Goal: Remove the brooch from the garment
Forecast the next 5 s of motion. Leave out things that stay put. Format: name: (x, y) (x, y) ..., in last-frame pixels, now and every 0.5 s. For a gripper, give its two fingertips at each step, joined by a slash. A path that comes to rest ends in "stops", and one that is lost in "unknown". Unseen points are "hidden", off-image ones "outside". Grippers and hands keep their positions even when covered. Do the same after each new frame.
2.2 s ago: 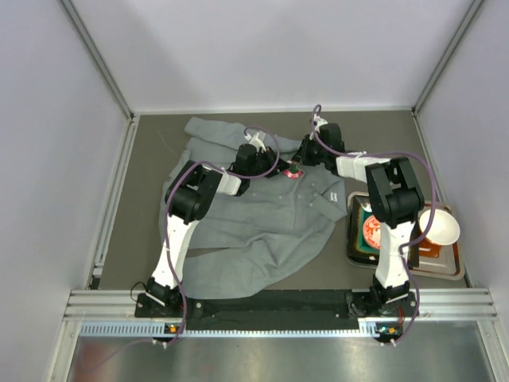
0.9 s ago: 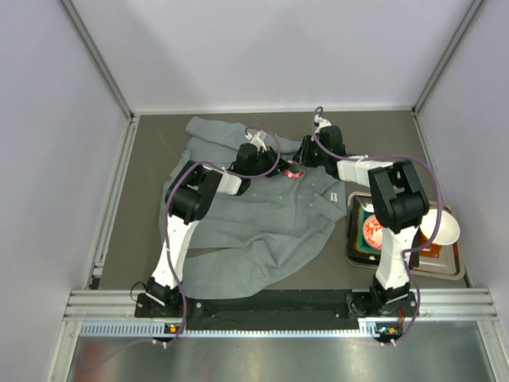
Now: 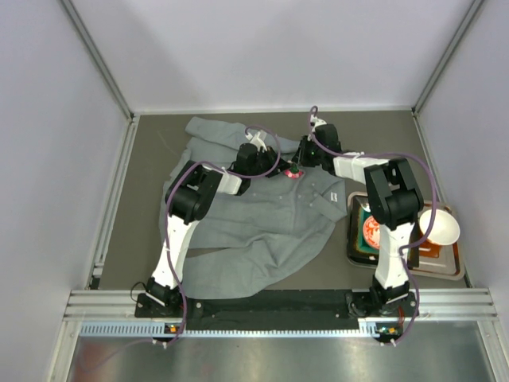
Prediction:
robot's right gripper: (292, 160)/(295, 160) (293, 157)/(296, 158) (294, 158)/(295, 158) (295, 159)/(295, 159) (294, 158)/(294, 158) (295, 158)/(295, 158) (295, 158)/(295, 158) (300, 158)/(300, 158) (303, 161)/(306, 161) (302, 161)/(302, 161) (300, 161)/(300, 161)

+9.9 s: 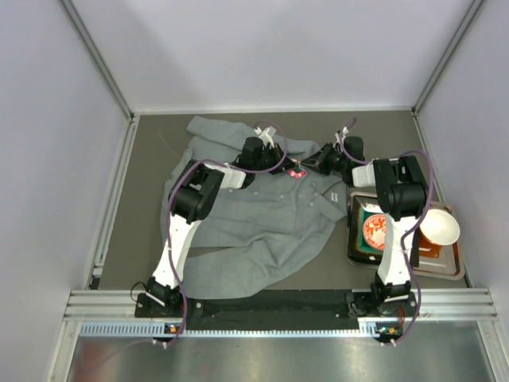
robot's right gripper: (302, 162)/(302, 162) (300, 162)/(301, 163) (300, 163)/(301, 163) (300, 162)/(301, 163) (299, 162)/(300, 163) (301, 163)/(303, 164) (301, 162)/(303, 162) (299, 161)/(300, 161) (296, 159)/(298, 158) (294, 159)/(299, 157) (292, 160)/(298, 157)

